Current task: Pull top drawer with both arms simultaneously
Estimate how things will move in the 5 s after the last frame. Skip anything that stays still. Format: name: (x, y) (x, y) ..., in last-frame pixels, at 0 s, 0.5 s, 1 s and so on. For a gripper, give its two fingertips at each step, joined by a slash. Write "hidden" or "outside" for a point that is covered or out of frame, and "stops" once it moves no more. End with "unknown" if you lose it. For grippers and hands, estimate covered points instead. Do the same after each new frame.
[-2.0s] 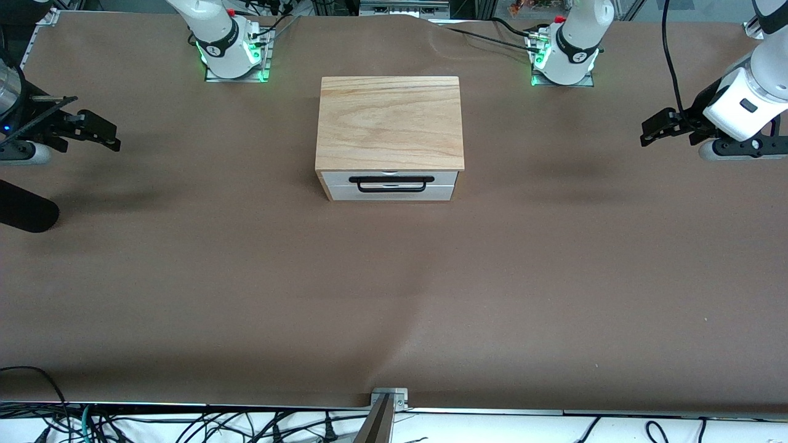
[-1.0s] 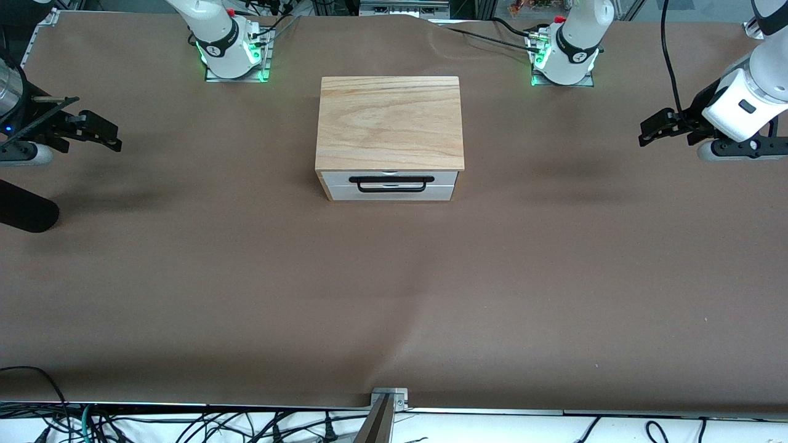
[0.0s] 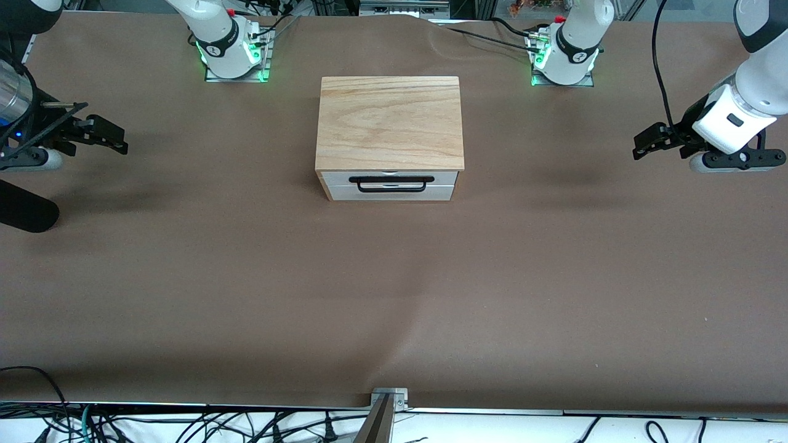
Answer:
robot's left gripper: (636, 155)/(679, 154) (630, 169)/(672, 168) (596, 199)/(630, 198) (528, 219)/(551, 224) (501, 215)/(512, 233) (476, 203)/(477, 224) (451, 202)/(450, 217) (432, 193)/(431, 204) (418, 185)/(418, 193) (414, 180)/(414, 186) (414, 183)/(415, 185)
robot's right gripper: (76, 152)/(123, 150) (110, 160)/(152, 156) (201, 174)/(227, 168) (289, 198)/(305, 189) (337, 207)/(340, 188) (361, 196)/(359, 182) (367, 188)/(366, 180) stops

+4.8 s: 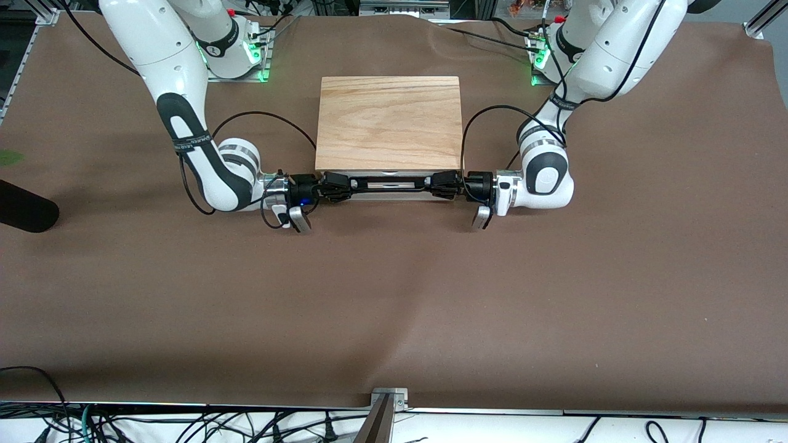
white-front wooden drawer with black handle: (390, 137) (390, 137) (390, 138) (390, 145) (391, 156) (391, 166) (392, 177) stops
robot's left gripper: (414, 182)/(415, 186) (414, 183)/(414, 185) (415, 184)/(415, 186) (416, 191)/(416, 193) (417, 205)/(417, 207) (418, 216)/(417, 218) (419, 223)/(418, 224) stops
robot's right gripper: (369, 186)/(368, 184) (369, 187)/(368, 184) (369, 188)/(369, 185) (370, 195)/(370, 193) (370, 209)/(370, 206) (370, 220)/(370, 218) (371, 227)/(371, 225) stops

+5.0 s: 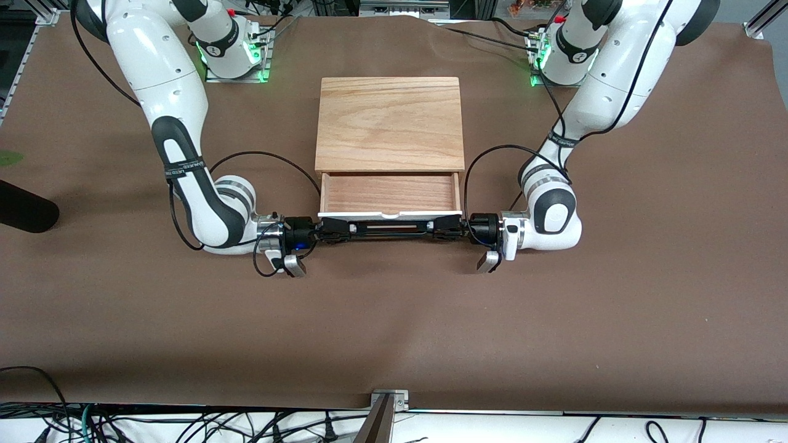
robot's left gripper: (416, 226)/(416, 228) (417, 231)/(417, 233) (417, 231)/(417, 233) (418, 228)/(418, 235) (422, 226)/(422, 238) (520, 261)/(526, 271) (539, 234)/(552, 243) (589, 191)/(616, 202) (639, 146)/(678, 154) (669, 122)/(714, 127) (672, 120)/(718, 122)
robot's right gripper: (368, 231)/(368, 229) (367, 234)/(367, 232) (354, 244)/(352, 239) (327, 250)/(324, 238) (279, 250)/(288, 236) (228, 243)/(252, 226) (131, 212)/(171, 195) (75, 172)/(121, 160) (49, 174)/(100, 165) (28, 139)/(80, 140) (31, 138)/(82, 139)

